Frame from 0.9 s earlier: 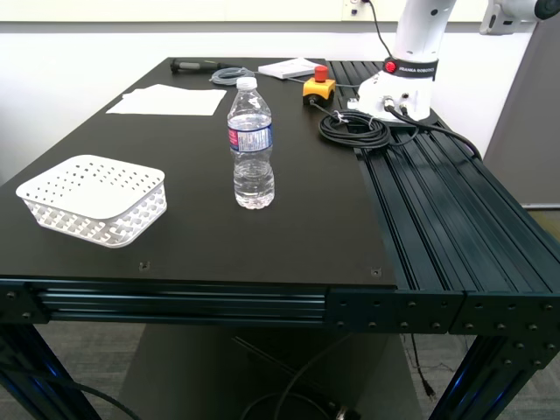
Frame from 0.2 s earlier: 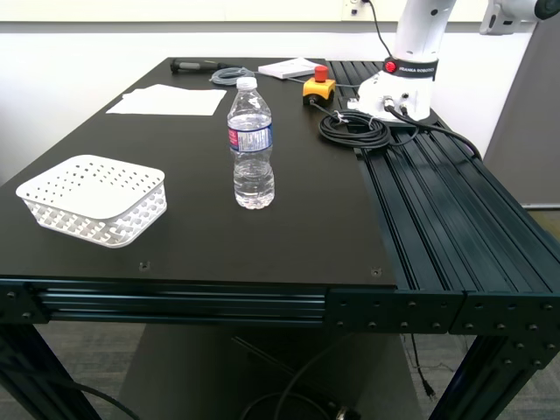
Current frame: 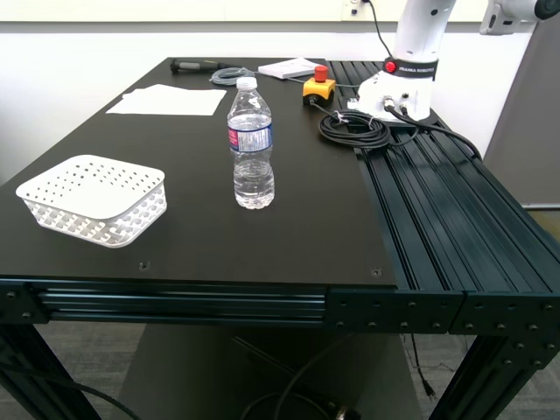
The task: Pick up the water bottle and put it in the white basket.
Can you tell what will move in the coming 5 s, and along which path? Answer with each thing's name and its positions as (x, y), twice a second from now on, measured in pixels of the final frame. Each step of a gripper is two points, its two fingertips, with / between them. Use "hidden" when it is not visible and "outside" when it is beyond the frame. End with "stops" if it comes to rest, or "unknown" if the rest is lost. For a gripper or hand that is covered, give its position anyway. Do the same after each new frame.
clear plastic water bottle: (251, 144) (251, 144) (251, 144) (254, 144) (257, 143) (260, 143) (169, 128) (94, 118) (85, 129) (98, 129) (99, 129)
black robot gripper: outside outside (163, 75)/(178, 66) (197, 80)/(207, 71) (232, 84)/(236, 76) (266, 88)/(264, 81) (188, 66)/(187, 59) (121, 51)/(121, 44) (106, 64)/(109, 58) (113, 63)/(116, 58) (113, 63)/(116, 58)

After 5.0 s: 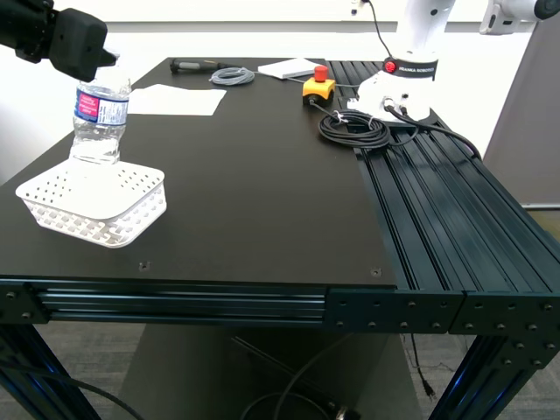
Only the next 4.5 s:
clear plastic water bottle: (99, 129) (83, 146) (67, 164) (54, 178) stops
black robot gripper: (113, 63)/(116, 58) (112, 64)/(116, 58) (111, 65)/(116, 59) (109, 66)/(117, 60) (101, 70)/(122, 63) (95, 74)/(127, 65) stops

